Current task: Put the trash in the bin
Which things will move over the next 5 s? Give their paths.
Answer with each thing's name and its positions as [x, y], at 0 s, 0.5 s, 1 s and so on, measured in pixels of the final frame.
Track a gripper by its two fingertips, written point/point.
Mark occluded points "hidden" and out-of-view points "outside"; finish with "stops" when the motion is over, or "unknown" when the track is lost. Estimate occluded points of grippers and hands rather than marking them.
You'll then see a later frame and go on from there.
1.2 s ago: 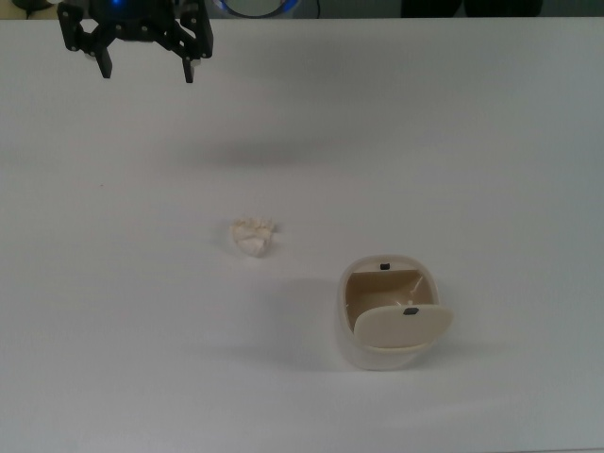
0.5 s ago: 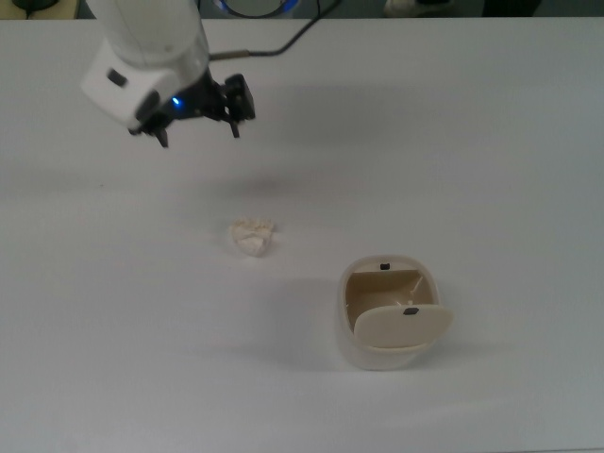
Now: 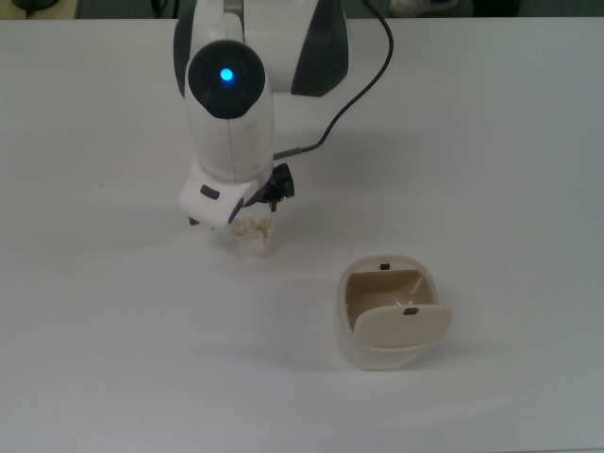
crumpled white paper ball: [253, 237] [252, 238] [247, 245] [237, 237] [296, 236] [364, 267] [381, 295] hidden hidden hidden hidden
gripper: [215, 218]/[271, 203] [222, 237]/[253, 228] [236, 232]/[237, 232] [226, 215]/[227, 215] [277, 189]/[277, 189] [368, 248]/[369, 248] [368, 270]/[389, 264] [273, 228]/[335, 218] [208, 110]/[276, 106] [146, 63]/[219, 70] [142, 60]/[216, 70]

